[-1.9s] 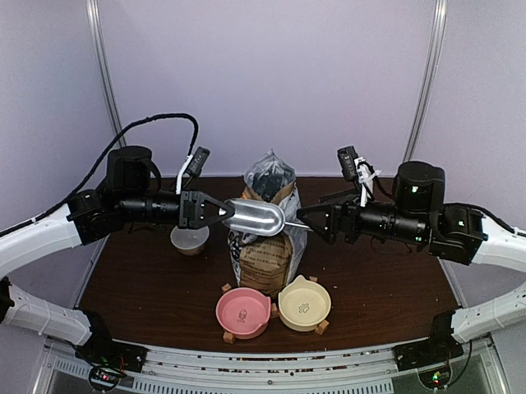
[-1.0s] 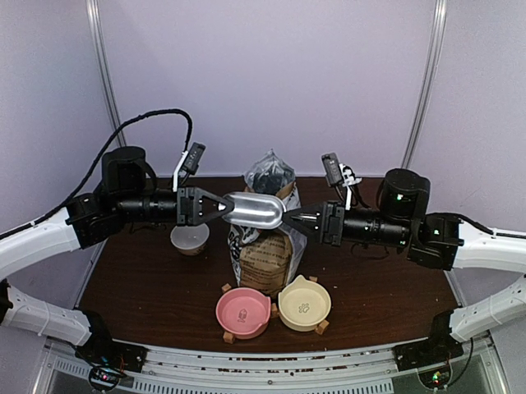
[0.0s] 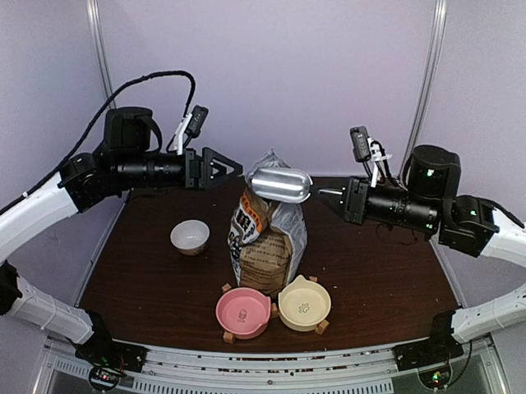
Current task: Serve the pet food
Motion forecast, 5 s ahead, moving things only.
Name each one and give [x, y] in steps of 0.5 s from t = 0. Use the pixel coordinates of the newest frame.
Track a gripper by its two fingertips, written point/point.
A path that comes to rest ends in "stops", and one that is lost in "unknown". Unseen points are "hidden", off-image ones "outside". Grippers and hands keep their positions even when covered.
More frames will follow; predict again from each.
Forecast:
metal scoop: [284, 185] [309, 159] [286, 174] [278, 188] hidden hidden [284, 196] [286, 194] [288, 189] [293, 174] [295, 167]
robot's left gripper: [226, 172]/[241, 170] [245, 178]/[261, 178] [252, 180]/[253, 180] [261, 178]/[261, 178] [276, 181]/[276, 181] [274, 181]/[274, 181] [263, 180]/[264, 180] [257, 179]/[258, 180] [254, 179]/[254, 179] [251, 178]/[251, 178] [249, 178]/[250, 178]
robot's right gripper: [312, 188]/[314, 187] [325, 159]/[329, 159] [297, 159]/[301, 158] [302, 180]/[306, 179] [295, 209]/[298, 208] [288, 204]/[291, 205] [290, 192]/[292, 194] [307, 190]/[308, 192] [311, 186]/[312, 189] [320, 176]/[320, 179] [320, 169]/[320, 173]

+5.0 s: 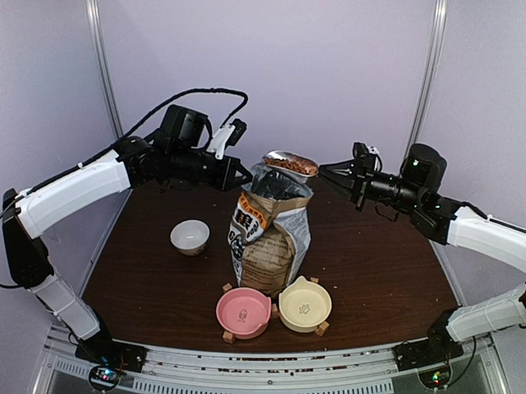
metal scoop: [293, 167] [316, 175] [329, 248] [330, 275] [332, 288] [333, 289] [338, 285] [346, 279] [349, 270] [331, 196] [291, 183]
robot's left gripper: [250, 178]/[250, 178] [239, 175]/[239, 175] [223, 154]/[237, 160] [157, 154]/[180, 158] [148, 150]/[172, 155] [148, 150]/[172, 155] [148, 150]/[173, 155] [148, 152]/[173, 157] [148, 152]/[173, 157] [199, 162]/[216, 170] [241, 165]/[256, 168]
robot's right gripper: [320, 169]/[320, 172] [346, 177]/[345, 180] [355, 248]/[354, 250] [353, 277]/[354, 278] [353, 286]/[355, 287] [356, 282]/[357, 283] [359, 277]/[361, 278] [365, 270]/[367, 271] [366, 264]/[369, 264] [365, 177]/[366, 178] [296, 174]/[299, 174]

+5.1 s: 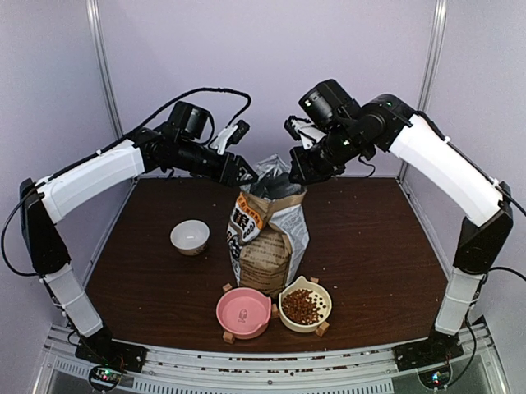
metal scoop: [279, 187] hidden hidden hidden [273, 203] [274, 199] [273, 192] [274, 184] [279, 188] [285, 195] [286, 195]
robot's left gripper: [248, 177]/[257, 180] [262, 191]/[262, 192] [263, 195]/[263, 195] [253, 192]/[254, 192] [242, 189]/[242, 189] [242, 189]/[243, 190] [233, 170]/[242, 174] [213, 154]/[225, 159] [208, 155]/[222, 159] stops
robot's right gripper: [294, 178]/[298, 177] [292, 216]/[295, 215] [282, 219]/[285, 218] [277, 209]/[279, 211] [294, 201]/[295, 204] [295, 199]/[296, 202] [293, 191]/[294, 194] [298, 183]/[299, 186] [306, 186]/[307, 189] [308, 191]/[310, 194] [310, 191]/[311, 194]

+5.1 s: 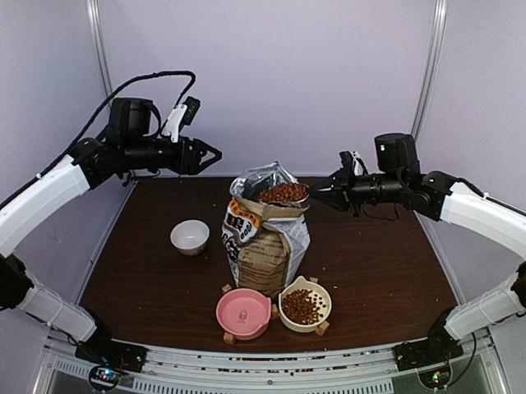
metal scoop: [286, 195] [286, 188] [285, 179] [284, 180] [277, 206] [270, 246] [267, 272] [265, 283] [264, 290] [266, 297] [269, 301]
robot's left gripper: [207, 152]/[221, 156] [206, 152]/[220, 156] [206, 152]/[220, 156] [202, 151]/[216, 154] [198, 148]/[212, 152] [189, 142]/[204, 145] [188, 143]/[203, 146] [189, 144]/[203, 147] [182, 144]/[197, 147] stops
robot's right gripper: [310, 191]/[311, 194] [308, 185]/[309, 188] [312, 174]/[312, 177] [312, 177]/[313, 181] [310, 200]/[310, 203] [300, 244]/[300, 246] [294, 270]/[295, 273] [292, 281]/[293, 283] [287, 286]/[288, 288] [287, 294]/[289, 295] [288, 296]/[290, 298]

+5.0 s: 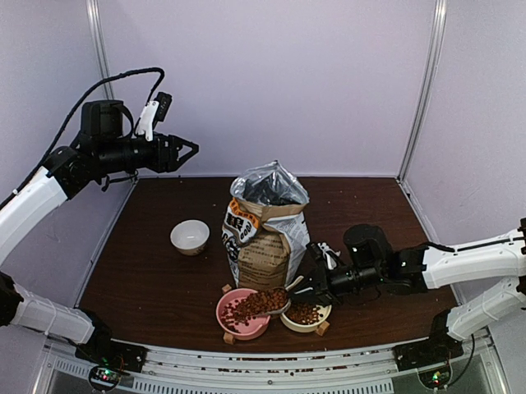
metal scoop: [269, 301] [270, 301] [273, 296] [276, 289] [274, 285] [269, 287] [276, 256] [294, 178] hidden [260, 199] [266, 198]
robot's left gripper: [183, 145]/[198, 149] [183, 145]/[198, 149] [182, 145]/[198, 149] [181, 145]/[198, 149] [180, 144]/[197, 148] [180, 145]/[197, 149] [175, 143]/[192, 147] [200, 159]/[216, 165] [211, 169]/[226, 176] [209, 168]/[225, 175] [205, 164]/[222, 171]
robot's right gripper: [288, 296]/[290, 298] [289, 295]/[291, 296] [291, 291]/[293, 292] [294, 282]/[297, 283] [295, 271]/[297, 271] [281, 285]/[284, 284] [300, 236]/[303, 235] [304, 183]/[307, 183] [275, 214]/[279, 213] [265, 205]/[268, 206] [289, 199]/[291, 201]

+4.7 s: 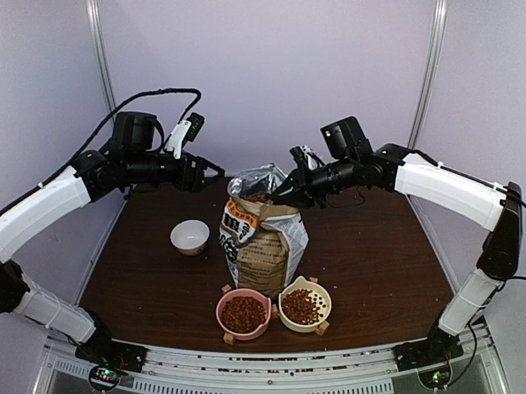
metal scoop: [260, 199] [271, 196] [280, 190] [282, 170] [293, 183] [311, 222] [322, 266] [331, 291] [338, 289] [345, 283] [350, 281]
robot's left gripper: [208, 167]/[224, 174] [205, 165]/[222, 172] [204, 166]/[221, 173] [204, 165]/[221, 173] [203, 165]/[220, 172] [192, 159]/[211, 166] [190, 160]/[210, 167] stops
robot's right gripper: [273, 197]/[275, 199] [298, 197]/[299, 200] [305, 190]/[305, 193] [309, 173]/[308, 176] [316, 171]/[315, 174] [342, 217]/[341, 220] [348, 271]/[348, 273] [353, 289]/[354, 291] [358, 285]/[360, 287] [364, 275]/[366, 277] [370, 268]/[372, 269]

